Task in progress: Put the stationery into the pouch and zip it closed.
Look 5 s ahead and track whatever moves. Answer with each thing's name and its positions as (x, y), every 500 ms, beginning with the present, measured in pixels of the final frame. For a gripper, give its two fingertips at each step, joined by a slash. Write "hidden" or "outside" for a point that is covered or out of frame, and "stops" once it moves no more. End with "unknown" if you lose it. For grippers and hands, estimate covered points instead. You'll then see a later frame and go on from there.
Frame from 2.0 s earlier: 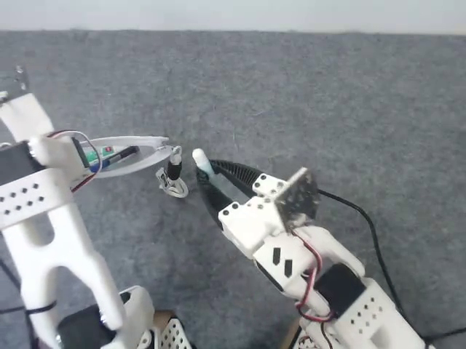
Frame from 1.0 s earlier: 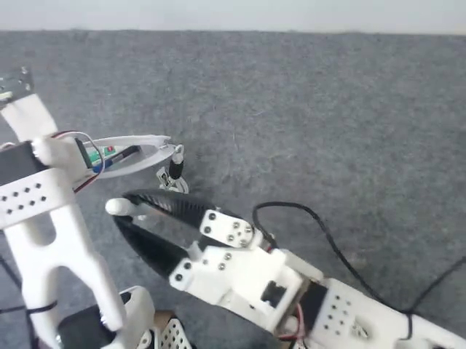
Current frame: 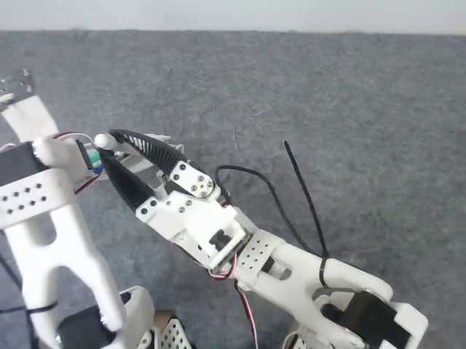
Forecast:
pastel peach and blue pen: (116, 147) (119, 154) (130, 161) stops
right gripper: (97, 148)/(109, 132) (100, 152)/(113, 137) (108, 149)/(127, 125) (115, 151)/(134, 127) (139, 168)/(158, 144) (162, 192)/(179, 172) (162, 194)/(180, 176) (165, 183)/(182, 167) (169, 179)/(185, 165) (168, 172)/(184, 159) (167, 164)/(184, 152)

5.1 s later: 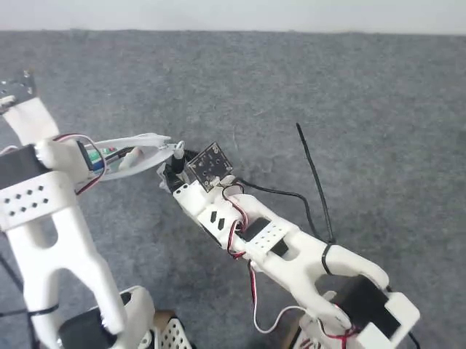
translucent mesh zipper pouch: (119, 157) (119, 156) (119, 160) (126, 162) (156, 159) (191, 160) (222, 178) (230, 160) (230, 160) (230, 159) (236, 154)
pastel peach and blue pen: (130, 161) (129, 161) (131, 166) (133, 171) hidden hidden (224, 192) (233, 161) (235, 159) (236, 158) (241, 153)
white cord zipper pull with black tape: (176, 170) (185, 169) (192, 197) (196, 229) (197, 248) (199, 255) (210, 237) (231, 208) (232, 205) (233, 204) (243, 197)
left gripper: (69, 145)/(74, 145) (69, 145)/(74, 145) (74, 143)/(79, 143) (86, 142)/(96, 142) (121, 146)/(156, 152) (149, 148)/(201, 163) (154, 148)/(202, 169) (141, 164)/(189, 187) (153, 176)/(199, 196) (172, 185)/(212, 208) (179, 179)/(218, 201)
right gripper: (167, 163)/(183, 151) (175, 160)/(188, 153) (177, 188)/(186, 182) (176, 220)/(184, 215) (176, 239)/(183, 230) (176, 247)/(184, 235) (186, 228)/(197, 217) (207, 199)/(222, 186) (209, 196)/(225, 184) (211, 195)/(226, 182) (220, 187)/(236, 174)

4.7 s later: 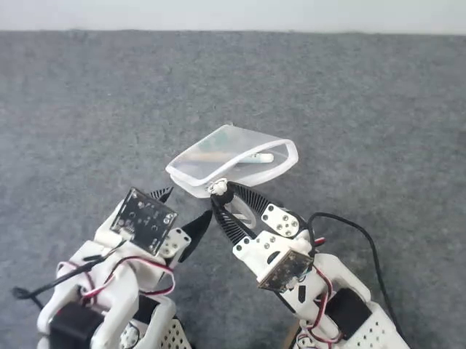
translucent mesh zipper pouch: (230, 159) (240, 151) (239, 153) (238, 157) (229, 144) (226, 145) (221, 140) stops
pastel peach and blue pen: (236, 158) (244, 150) (243, 150) (243, 154) (233, 140) (231, 141) (224, 135) stops
white cord zipper pull with black tape: (234, 204) (250, 193) (245, 205) (244, 208) (244, 207) (252, 194) (259, 182) (259, 172) (267, 153) (277, 132) (286, 123)
left gripper: (173, 187)/(213, 210) (183, 174)/(222, 194) (190, 165)/(223, 193) (209, 169)/(226, 194) (213, 168)/(219, 177) (213, 172)/(220, 177) (204, 169)/(210, 173) stops
right gripper: (211, 195)/(226, 182) (226, 182)/(242, 169) (219, 196)/(235, 183) (218, 199)/(234, 186) (218, 199)/(233, 186) (227, 185)/(244, 172) (237, 169)/(254, 159) (237, 161)/(254, 150) (247, 141)/(263, 131) (258, 117)/(274, 108) (269, 109)/(285, 101)

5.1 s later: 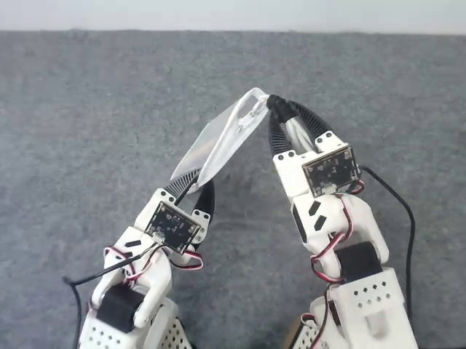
translucent mesh zipper pouch: (221, 140) (221, 140) (223, 141) (224, 142) (224, 141) (220, 137) (216, 136) (218, 143) (219, 149) (222, 163) (228, 188)
white cord zipper pull with black tape: (288, 122) (298, 118) (308, 106) (318, 94) (321, 95) (300, 108) (271, 129) (268, 150) (265, 170) (274, 189) (300, 208)
left gripper: (203, 168)/(210, 173) (204, 168)/(210, 173) (204, 168)/(210, 173) (204, 167)/(210, 172) (203, 167)/(209, 172) (197, 166)/(204, 170) (186, 166)/(199, 171) (174, 168)/(201, 175) (162, 171)/(202, 180) (150, 170)/(191, 179) (137, 165)/(160, 170)
right gripper: (271, 108)/(287, 100) (282, 104)/(298, 97) (293, 95)/(310, 88) (304, 86)/(321, 79) (306, 89)/(325, 82) (296, 102)/(326, 91) (285, 112)/(330, 94) (286, 113)/(332, 95) (288, 114)/(334, 97) (288, 115)/(328, 101) (285, 116)/(308, 108)

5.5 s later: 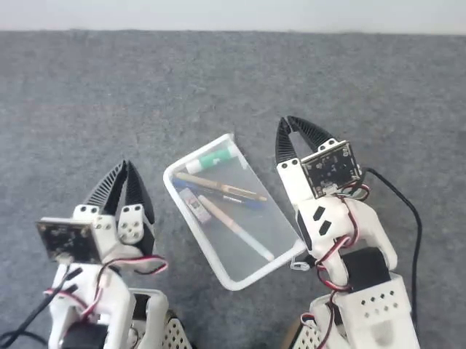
left gripper: (125, 160)/(129, 161) (120, 148)/(125, 148) (125, 148)/(130, 148) (126, 146)/(130, 147) (127, 145)/(131, 145) (127, 145)/(131, 145) (122, 141)/(127, 141) (138, 151)/(142, 151) (142, 181)/(147, 181) (136, 192)/(141, 192) (139, 213)/(144, 213)
right gripper: (282, 117)/(288, 116) (283, 111)/(289, 109) (292, 129)/(297, 129) (302, 166)/(307, 165) (312, 196)/(318, 195) (324, 201)/(329, 200) (333, 205)/(338, 204) (336, 212)/(341, 212) (335, 232)/(340, 232) (333, 242)/(338, 241) (333, 243)/(338, 242)

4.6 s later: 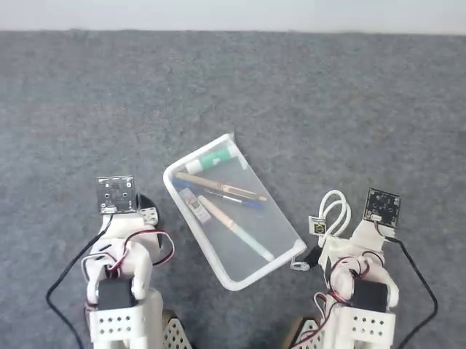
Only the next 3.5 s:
left gripper: (134, 193)/(139, 193) (140, 217)/(145, 217) stops

